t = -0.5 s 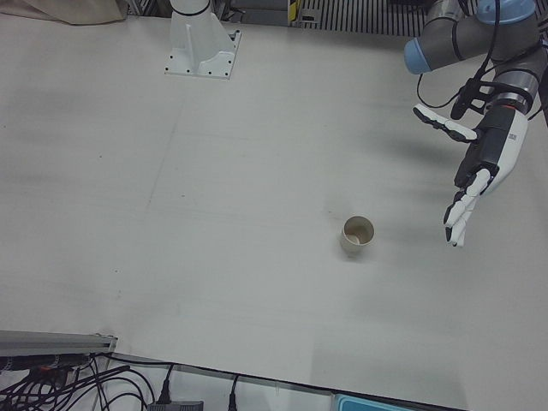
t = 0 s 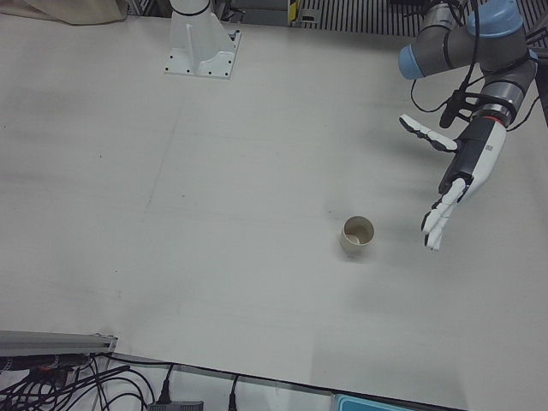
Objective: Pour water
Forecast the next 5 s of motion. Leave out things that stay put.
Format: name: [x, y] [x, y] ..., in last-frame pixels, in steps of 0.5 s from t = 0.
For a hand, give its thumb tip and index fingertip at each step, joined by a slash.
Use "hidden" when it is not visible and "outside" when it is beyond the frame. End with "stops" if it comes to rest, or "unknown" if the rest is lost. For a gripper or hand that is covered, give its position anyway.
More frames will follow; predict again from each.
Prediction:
beige cup: [357, 234] [357, 234] [357, 234] [356, 233] [353, 232] [350, 231] [344, 232] [339, 233] [338, 233] [340, 233] [329, 227]
white five-fingered robot hand: [400, 118]/[425, 232] [379, 151]/[399, 250] [358, 184]/[374, 268] [346, 200]/[356, 269] [341, 202]/[345, 254] [336, 204]/[334, 240] [329, 212]/[327, 239] [322, 222]/[320, 242] [322, 223]/[320, 242] [324, 223]/[322, 241] [313, 216]/[311, 235]

